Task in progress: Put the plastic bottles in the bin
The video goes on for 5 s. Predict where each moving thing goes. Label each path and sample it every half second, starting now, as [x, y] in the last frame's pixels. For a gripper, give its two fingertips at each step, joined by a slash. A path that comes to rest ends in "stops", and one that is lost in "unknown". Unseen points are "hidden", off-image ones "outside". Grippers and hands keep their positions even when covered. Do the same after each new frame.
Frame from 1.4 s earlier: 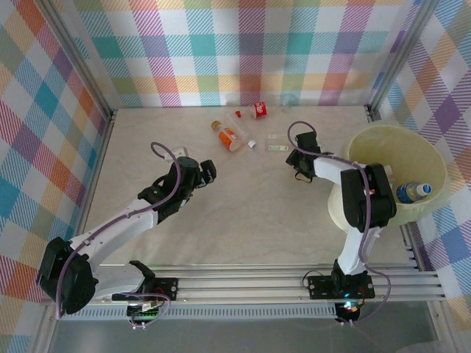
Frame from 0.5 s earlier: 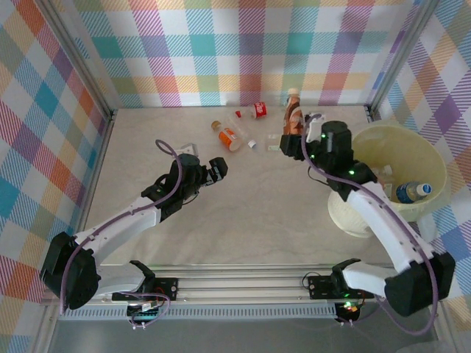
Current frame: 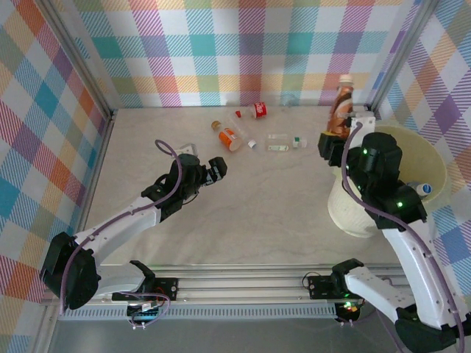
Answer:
brown drink bottle: [341, 110] hidden hidden hidden hidden hidden [364, 158] stops
clear bottle with green and white label: [285, 143] [285, 143] [285, 143] [285, 143] [285, 143] [285, 143] [285, 143] [285, 143] [284, 143] [282, 151] [276, 165]
robot's left gripper: [197, 171]/[220, 162] [199, 170]/[221, 160] [201, 169]/[223, 160] [202, 168]/[224, 159] [201, 169]/[223, 160] [191, 171]/[213, 161] [182, 175]/[205, 163] [176, 175]/[200, 162] [174, 177]/[198, 165] [178, 178]/[202, 167] [183, 177]/[207, 166]
robot's right gripper: [326, 132]/[344, 131] [372, 144]/[393, 149] [368, 145]/[403, 156] [353, 142]/[389, 149] [311, 141]/[341, 138] [264, 143]/[288, 134] [260, 137]/[282, 128] [269, 144]/[284, 129] [269, 151]/[279, 133] [268, 157]/[275, 144] [263, 170]/[270, 160]

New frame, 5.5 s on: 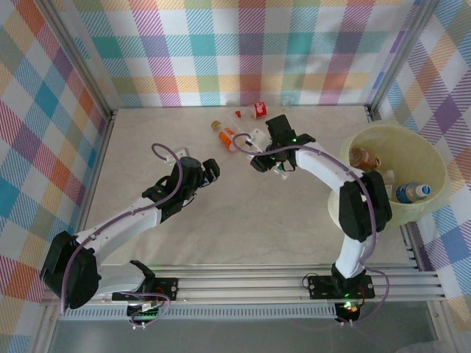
clear bottle with green and white label: [269, 160] [294, 145] [319, 130] [352, 114] [386, 132] hidden hidden hidden hidden [389, 168] [389, 168]
robot's left gripper: [188, 175]/[211, 164] [198, 173]/[220, 163] [206, 168]/[229, 159] [210, 165]/[233, 156] [209, 165]/[232, 156] [210, 164]/[233, 155] [209, 165]/[233, 156] [211, 166]/[234, 157] [214, 162]/[235, 151] [215, 146]/[233, 134] [221, 148]/[238, 138]
robot's right gripper: [255, 162]/[263, 152] [258, 146]/[269, 135] [291, 123]/[307, 116] [345, 103]/[365, 102] [386, 116]/[407, 120] [380, 140]/[402, 144] [370, 140]/[404, 148] [355, 128]/[386, 136] [289, 140]/[312, 133] [263, 153]/[282, 148] [263, 151]/[283, 149]

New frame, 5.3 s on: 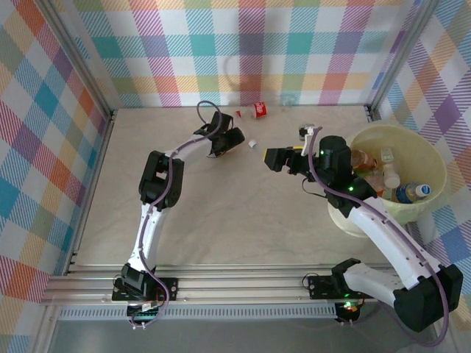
bottle with orange label: [227, 136] [224, 138] [224, 139] [225, 141] [241, 141] [249, 142] [252, 144] [284, 135] [343, 126] [388, 133] [409, 149]
robot's left gripper: [223, 147]/[238, 138] [224, 147]/[235, 141] [215, 166]/[226, 160] [221, 157]/[231, 154] [241, 157]/[248, 157] [249, 157]/[254, 159] [251, 159]/[256, 161] [248, 159]/[258, 163] [244, 158]/[257, 160] [246, 158]/[260, 158] [251, 160]/[264, 155]
robot's right gripper: [266, 151]/[286, 149] [268, 150]/[290, 150] [266, 149]/[286, 149] [257, 151]/[276, 150] [245, 139]/[258, 141] [239, 136]/[247, 139] [240, 139]/[246, 141] [267, 131]/[279, 131] [328, 110]/[349, 107] [383, 120]/[405, 120] [410, 138]/[430, 138]

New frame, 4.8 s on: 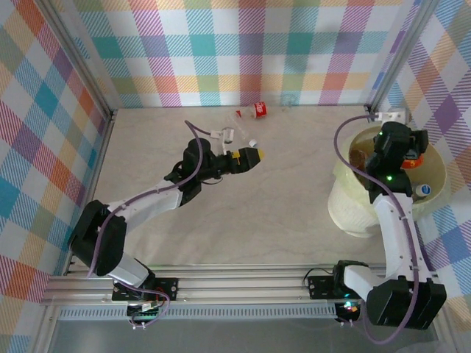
bottle with orange label: [407, 144] [413, 156] [410, 158] [407, 151] [403, 159] hidden hidden hidden [403, 163] stops
robot's left gripper: [250, 157]/[263, 154] [245, 162]/[260, 154] [239, 165]/[256, 156] [238, 164]/[255, 155] [236, 166]/[253, 157] [235, 166]/[253, 157] [235, 156]/[255, 146] [230, 147]/[252, 137] [230, 138]/[250, 129] [233, 135]/[249, 128] [236, 137]/[247, 132]
robot's right gripper: [400, 134]/[420, 133] [406, 147]/[429, 148] [395, 148]/[429, 151] [368, 141]/[403, 145] [393, 142]/[427, 154] [363, 137]/[394, 143] [331, 132]/[355, 129] [280, 148]/[298, 139] [277, 148]/[298, 141] [279, 150]/[301, 143] [280, 149]/[302, 142]

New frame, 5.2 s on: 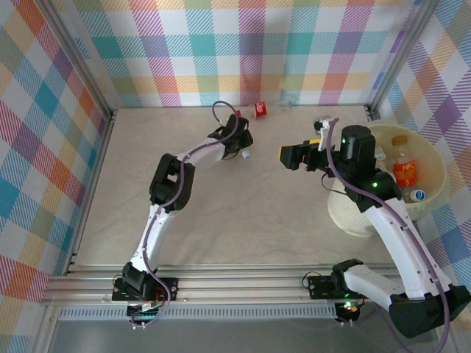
clear unlabeled bottle with white cap: [237, 138] [232, 149] [234, 150] [243, 153] [254, 159] [258, 159] [265, 155] [292, 140] [326, 129] [343, 138] [360, 147]
robot's left gripper: [234, 143]/[246, 138] [230, 154]/[241, 149] [232, 152]/[241, 149] [245, 154]/[250, 156] [261, 161]/[264, 167] [263, 161]/[266, 166] [263, 160]/[268, 167] [254, 157]/[267, 165] [236, 155]/[255, 159] [233, 154]/[253, 157] [231, 155]/[251, 157]
robot's right gripper: [281, 148]/[303, 143] [277, 146]/[297, 143] [273, 143]/[291, 143] [259, 139]/[271, 142] [253, 145]/[262, 146] [253, 145]/[259, 145] [255, 143]/[262, 143] [281, 130]/[293, 130] [332, 104]/[349, 104] [373, 100]/[391, 104] [378, 119]/[396, 124]

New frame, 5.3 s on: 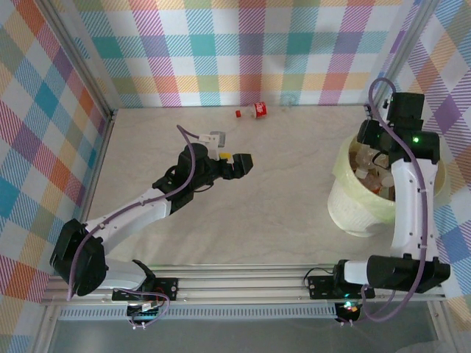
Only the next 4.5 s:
clear unlabeled bottle with white cap: [370, 153] [369, 159] [371, 163] [375, 162] [376, 161] stops
robot's left gripper: [231, 156]/[251, 157] [230, 157]/[251, 157] [229, 156]/[250, 157] [228, 160]/[250, 160] [221, 158]/[243, 157] [201, 163]/[225, 155] [192, 170]/[216, 159] [193, 163]/[215, 152] [216, 122]/[233, 112] [230, 117]/[242, 108]
robot's right gripper: [368, 132]/[386, 137] [360, 135]/[393, 145] [373, 135]/[408, 146] [387, 147]/[422, 157] [347, 117]/[383, 123] [244, 119]/[270, 109] [230, 126]/[253, 118] [244, 117]/[266, 108] [248, 122]/[271, 121] [250, 119]/[273, 119]

